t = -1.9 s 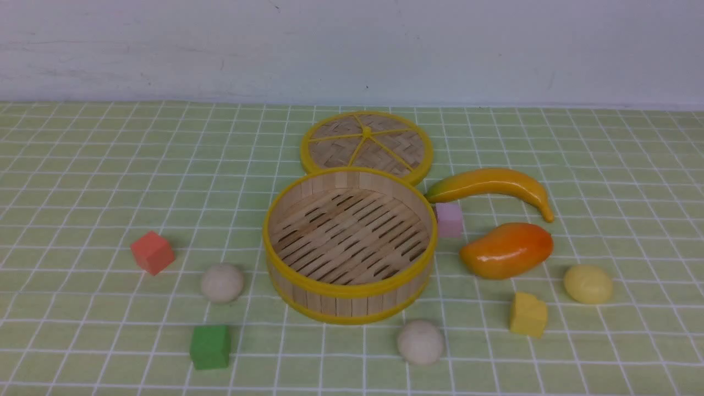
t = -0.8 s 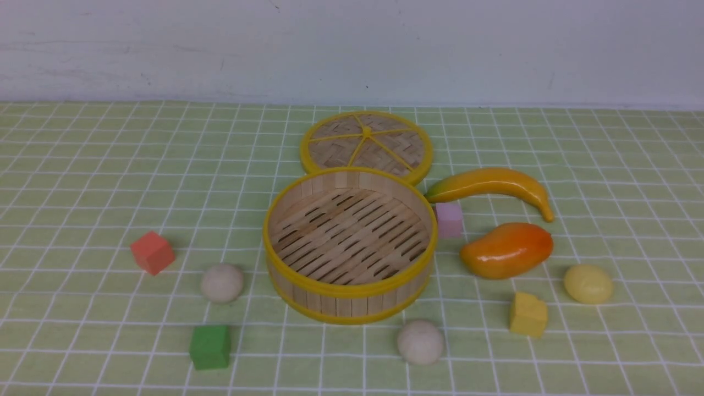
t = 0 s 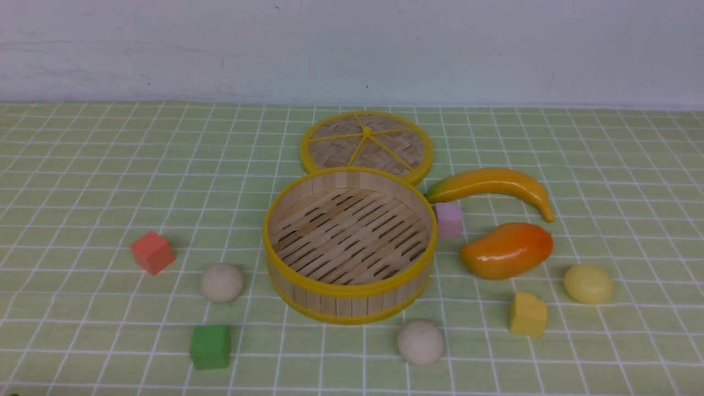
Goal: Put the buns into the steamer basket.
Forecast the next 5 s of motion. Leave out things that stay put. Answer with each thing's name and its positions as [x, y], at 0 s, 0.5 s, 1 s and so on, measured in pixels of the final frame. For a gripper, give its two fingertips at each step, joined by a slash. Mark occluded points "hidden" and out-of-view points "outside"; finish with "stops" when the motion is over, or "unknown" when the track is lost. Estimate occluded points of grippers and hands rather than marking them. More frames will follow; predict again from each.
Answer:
white bun: [222, 283] [222, 283] [222, 283] [222, 283] [222, 283] [222, 283] [223, 265] [224, 248] [225, 231] [299, 199] [311, 217]
robot's left gripper: outside outside outside [27, 118]/[54, 106] [159, 255]/[181, 245] [208, 251]/[230, 249] [210, 267]/[232, 265] [216, 278]/[229, 277] [226, 223]/[226, 223] [299, 190]/[299, 190] [300, 206]/[316, 200]

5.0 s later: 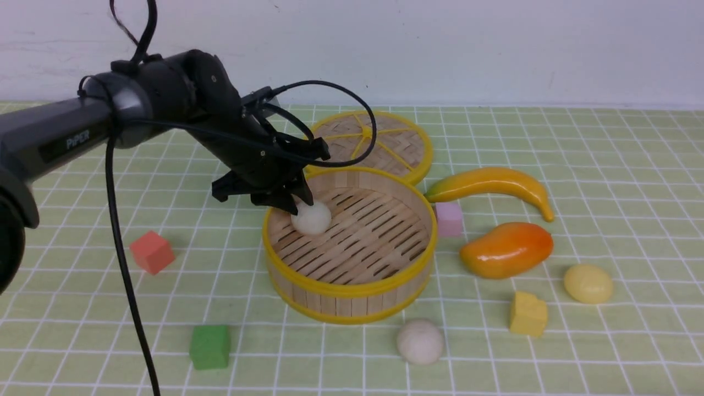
robot's left gripper: [300, 206]/[316, 200] [211, 95]/[244, 90] outside outside outside outside outside stops

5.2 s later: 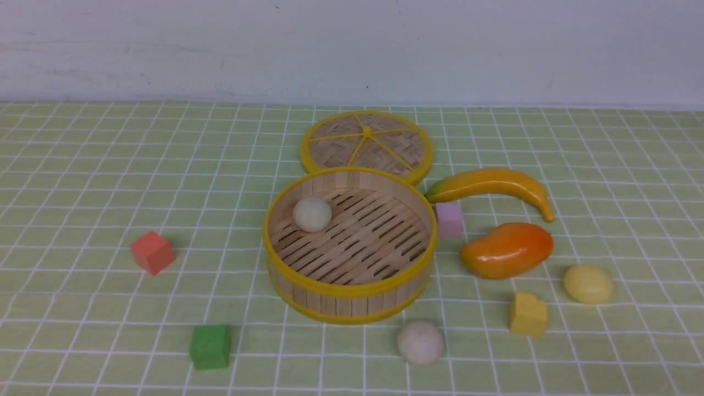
yellow bun: [588, 284] [588, 284] [588, 284] [588, 284] [588, 284] [585, 287] [515, 257] [427, 219] [392, 210] [388, 219] [387, 220]
robot's right gripper: outside outside outside [633, 249]/[657, 254] [587, 257]/[610, 260] [573, 276]/[592, 279] [599, 247]/[601, 247] [440, 159]/[442, 159] [392, 195]/[398, 195] [404, 187]/[430, 185] [399, 316]/[425, 309]

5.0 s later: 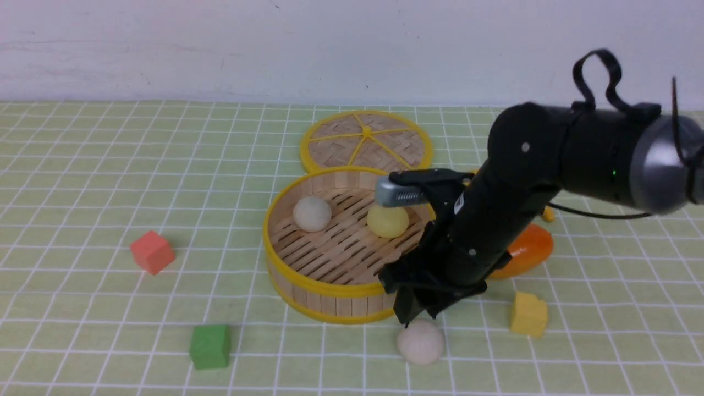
white bun: [420, 342] [423, 344] [408, 328] [373, 269] [356, 255] stops
robot's right gripper: [399, 313]/[425, 306] [407, 339]/[426, 333] [409, 307]/[412, 306] [366, 228]/[369, 227] [365, 250]/[393, 242] [509, 164]/[516, 163] [655, 332]/[655, 332] outside outside outside outside

